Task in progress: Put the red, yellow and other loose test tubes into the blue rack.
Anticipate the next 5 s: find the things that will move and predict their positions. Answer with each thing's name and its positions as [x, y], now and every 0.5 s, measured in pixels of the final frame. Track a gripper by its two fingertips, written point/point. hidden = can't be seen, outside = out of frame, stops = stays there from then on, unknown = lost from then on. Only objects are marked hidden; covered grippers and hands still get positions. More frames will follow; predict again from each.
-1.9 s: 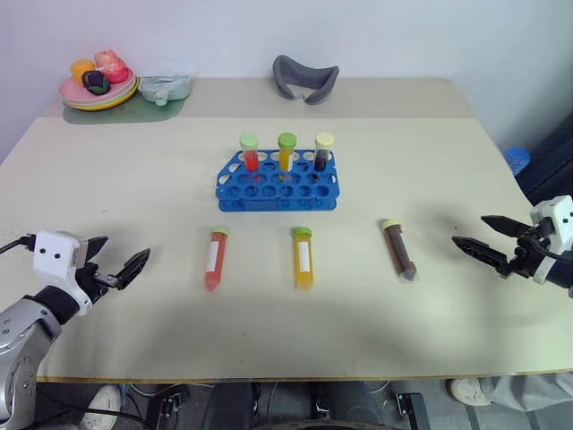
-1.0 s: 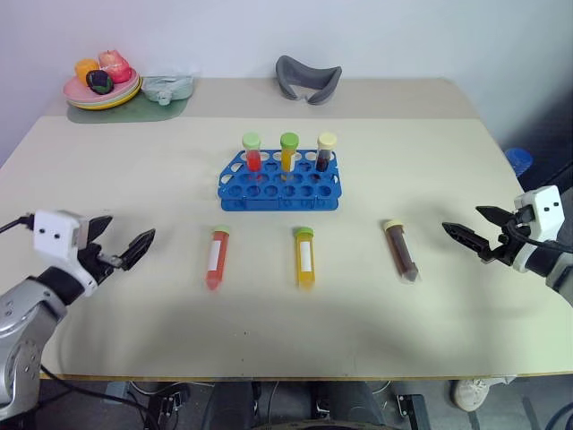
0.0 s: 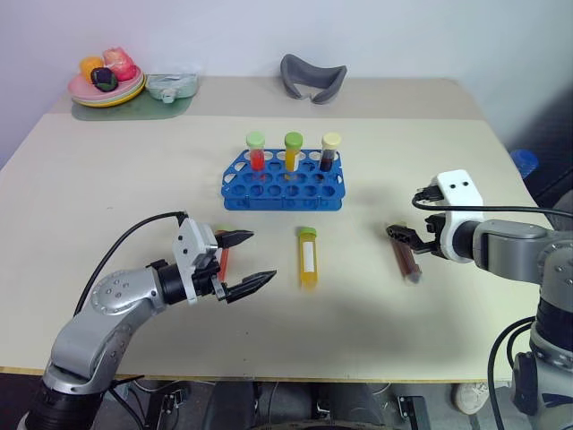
brown test tube with cream cap: [405, 253] [405, 253] [405, 253] [405, 251] [384, 236] [331, 175] [323, 148] [320, 159] [320, 167] [323, 173] [326, 179]
left gripper: [254, 233]/[277, 271] [264, 251]/[283, 295] [268, 258]/[286, 305] [268, 258]/[286, 305] [259, 246]/[278, 290] [241, 226]/[266, 263] [234, 223]/[260, 258] [234, 221]/[261, 255] [235, 218]/[262, 252] stops
right gripper: [424, 220]/[387, 229] [418, 227]/[382, 236] [412, 232]/[380, 241] [408, 233]/[386, 239] [386, 219]/[365, 225] [336, 153]/[312, 163] [333, 125]/[308, 131] [331, 140]/[306, 145] [335, 143]/[308, 148] [345, 135]/[311, 144] [355, 128]/[314, 140]

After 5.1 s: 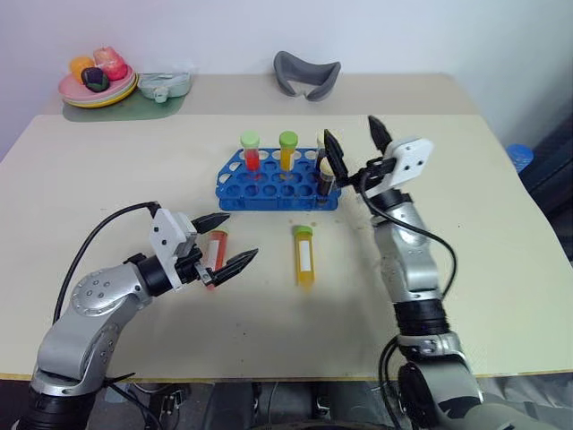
yellow test tube with green cap: [304, 257] [304, 257] [304, 257] [304, 257] [304, 257] [305, 256] [310, 255] [310, 244] [304, 205] [299, 167] [296, 157]
left gripper: [230, 214]/[259, 249] [199, 215]/[227, 245] [209, 219]/[235, 254] [207, 227]/[232, 260] [205, 235]/[229, 270] [209, 230]/[233, 264] [210, 227]/[235, 261] [210, 228]/[234, 262] [211, 225]/[236, 259] stops
right gripper: [369, 116]/[325, 129] [363, 174]/[332, 202] [334, 221]/[301, 242] [321, 226]/[286, 237] [317, 235]/[283, 245] [315, 239]/[292, 245] [313, 235]/[293, 241] [311, 223]/[290, 230] [310, 184]/[288, 190] [309, 144]/[286, 150] [307, 136]/[285, 142]

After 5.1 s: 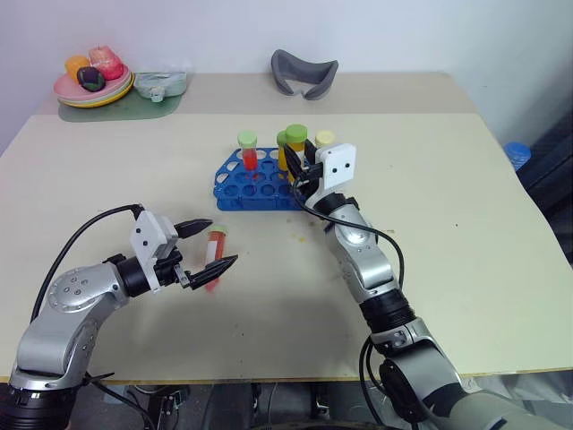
yellow test tube with green cap: [295, 159] [288, 164] [285, 168] [286, 180] stops
left gripper: [213, 221]/[238, 255] [215, 217]/[240, 251] [211, 216]/[237, 251] [211, 214]/[237, 248] [210, 217]/[236, 250] [203, 212]/[233, 244] [215, 175]/[251, 203] [208, 195]/[244, 216] [194, 232]/[226, 241] [191, 252]/[230, 258] [195, 258]/[236, 262]
right gripper: [306, 139]/[285, 144] [299, 147]/[277, 150] [295, 153]/[273, 156] [299, 144]/[263, 161] [298, 107]/[252, 133] [322, 163]/[295, 209] [339, 185]/[318, 231] [338, 194]/[318, 237] [330, 199]/[313, 242] [326, 201]/[309, 244] [325, 218]/[314, 264]

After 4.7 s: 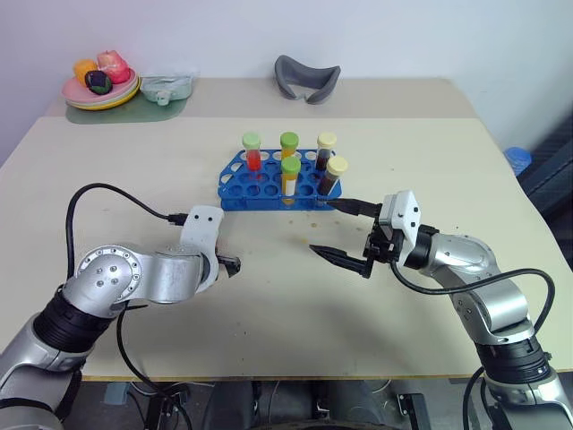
red test tube with pale green cap: hidden [216, 258] [221, 256] [211, 256] [203, 255] [185, 205] [167, 155] [201, 142] [244, 150] [258, 159] [263, 164]
left gripper: [197, 260]/[240, 264] [194, 256]/[233, 260] [201, 252]/[236, 256] [197, 252]/[224, 256] [193, 253]/[215, 256] [175, 202]/[198, 205] [157, 151]/[181, 153] [191, 137]/[214, 139] [233, 144]/[255, 147] [248, 155]/[269, 158] [253, 161]/[273, 165]
right gripper: [326, 202]/[309, 245] [324, 229]/[317, 276] [325, 228]/[317, 275] [324, 226]/[315, 273] [323, 225]/[314, 271] [321, 223]/[312, 269] [320, 221]/[309, 267] [323, 209]/[307, 252] [326, 200]/[308, 241] [328, 198]/[309, 238] [329, 196]/[309, 236]

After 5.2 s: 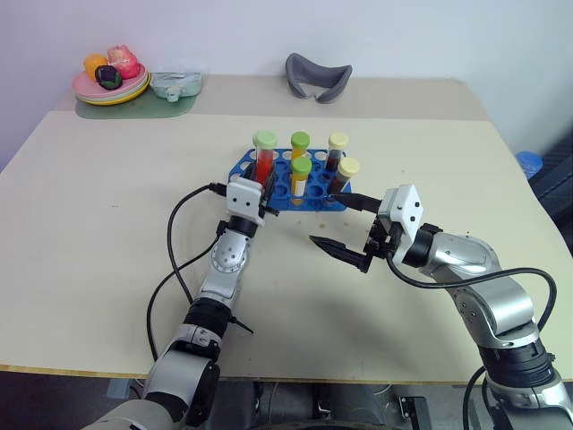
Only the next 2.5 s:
red test tube with pale green cap: [264, 165] [262, 166] [261, 166] [268, 167] [264, 181] [266, 180]
left gripper: [254, 162]/[275, 166] [252, 163]/[273, 167] [250, 162]/[271, 167] [258, 168]/[279, 173] [252, 162]/[294, 176] [221, 174]/[261, 189]

